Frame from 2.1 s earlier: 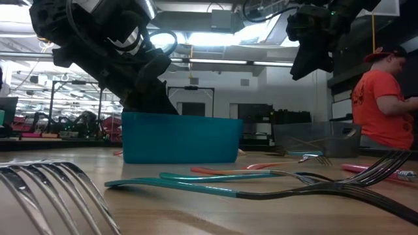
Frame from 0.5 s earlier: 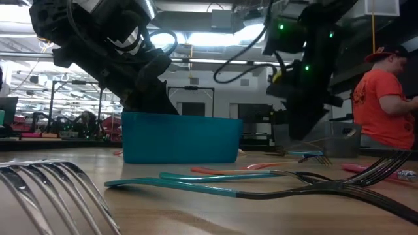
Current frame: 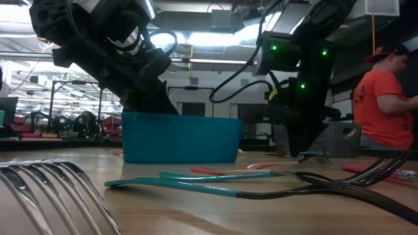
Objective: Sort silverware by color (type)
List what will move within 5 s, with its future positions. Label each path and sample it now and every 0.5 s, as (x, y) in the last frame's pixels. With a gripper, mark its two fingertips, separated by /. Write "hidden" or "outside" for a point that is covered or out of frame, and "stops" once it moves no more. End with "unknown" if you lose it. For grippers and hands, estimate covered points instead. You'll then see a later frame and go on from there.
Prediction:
teal-handled fork: (294, 153) (295, 155) (296, 146) (297, 129) (272, 99) (230, 48) (219, 7) (223, 3) stops
robot's left gripper: (181, 126)/(183, 125) (181, 126)/(183, 125) (181, 126)/(183, 125) (181, 125)/(183, 125) (184, 122)/(185, 121) (203, 90)/(204, 89) (217, 34)/(217, 31) (217, 30)/(218, 18) (217, 22)/(218, 6) (215, 14)/(216, 1) (215, 16)/(216, 6)
robot's right gripper: (292, 156)/(297, 155) (294, 160)/(295, 159) (295, 159)/(295, 159) (301, 145)/(301, 145) (262, 99)/(262, 99) (216, 42)/(216, 42) outside outside outside stops

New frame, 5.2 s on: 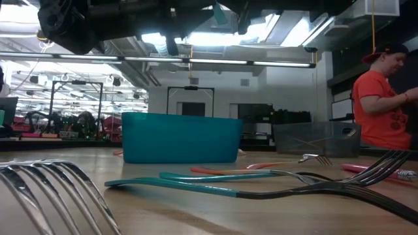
teal-handled fork: (223, 7) (224, 5) (224, 10) (224, 15) (221, 32) (210, 59) (187, 76) (174, 83) (190, 56) (169, 76) (153, 89)
teal plastic bin: (182, 138) (182, 138) (182, 138) (182, 138) (182, 138) (182, 138) (175, 138) (164, 138) stops
robot's left gripper: (215, 10)/(215, 1) (225, 4)/outside (225, 3)/(225, 2) (226, 7)/(226, 6) (229, 25)/(229, 25) (211, 72)/(211, 72) (172, 76)/(172, 75) (160, 79)/(160, 79) (182, 47)/(182, 47) (142, 82)/(142, 82) (129, 95)/(129, 95)
robot's right gripper: outside outside outside outside outside/(240, 6) (250, 15)/(247, 24) (247, 24)/(245, 32) (247, 24)/(245, 32) (250, 30)/(249, 38) stops

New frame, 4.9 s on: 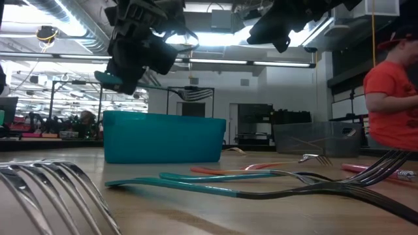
teal-handled fork: (154, 87) (148, 102) (147, 104) (146, 105) (141, 109) (140, 110) (143, 115) (148, 128) (153, 129) stops
robot's left gripper: (130, 94)/(130, 94) (125, 111)/(126, 110) (126, 111)/(126, 111) (124, 109)/(125, 108) (128, 114)/(130, 113) (131, 115)/(133, 114) (134, 118)/(135, 118) (133, 121)/(138, 118) (134, 121)/(143, 116) (143, 111)/(151, 105) (164, 96)/(171, 89)
robot's right gripper: (251, 31)/(249, 39) (251, 31)/(249, 39) (251, 32)/(250, 40) (252, 33)/(250, 41) (252, 33)/(250, 40) (252, 33)/(250, 41) (252, 33)/(250, 41) (252, 33)/(250, 41) (254, 37)/(253, 44) stops

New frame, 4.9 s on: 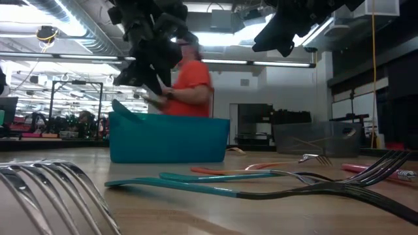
robot's left gripper: (161, 95)/(169, 88) (164, 103)/(170, 98) (160, 112)/(166, 110) (159, 127)/(165, 126) (159, 141)/(165, 141) (157, 147)/(163, 148) (162, 147)/(167, 148) (164, 147)/(166, 147) (165, 147)/(166, 147) (165, 144)/(166, 144) (175, 119)/(176, 119)

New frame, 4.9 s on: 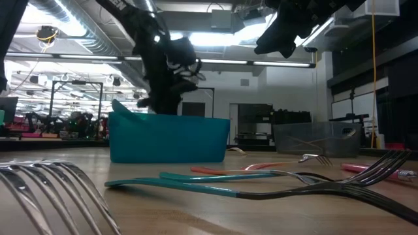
orange-handled fork: hidden (142, 69) (102, 41) (48, 13) hidden hidden hidden hidden hidden hidden hidden
mint green plastic bin: (1, 119) (1, 119) (1, 119) (1, 119) (1, 119) (1, 119) (1, 119) (3, 124) (6, 131) stops
robot's left gripper: (173, 127)/(174, 127) (168, 86)/(168, 85) (137, 50)/(138, 49) (84, 26)/(85, 25) outside outside outside outside outside outside outside
robot's right gripper: (258, 42)/(256, 49) (256, 53)/(255, 60) (254, 67)/(252, 72) (249, 73)/(250, 76) stops

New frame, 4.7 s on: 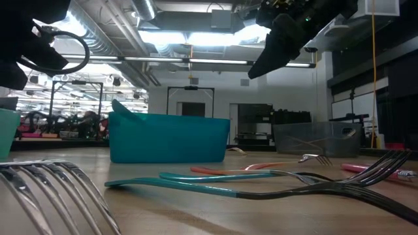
robot's left gripper: outside outside outside outside (95, 65)/(96, 65) (134, 67)/(134, 68) (147, 70)/(147, 71) (151, 71)/(152, 72) (152, 71)/(153, 72) (152, 71)/(152, 72) (151, 73)/(150, 74)
robot's right gripper: (249, 73)/(250, 75) (249, 73)/(250, 75) (249, 73)/(250, 75) (230, 45)/(232, 49) (227, 49)/(229, 53) (209, 82)/(213, 85) (213, 129)/(216, 130) (216, 141)/(220, 141) (220, 153)/(224, 153) (222, 154)/(225, 154) (224, 155)/(226, 155)

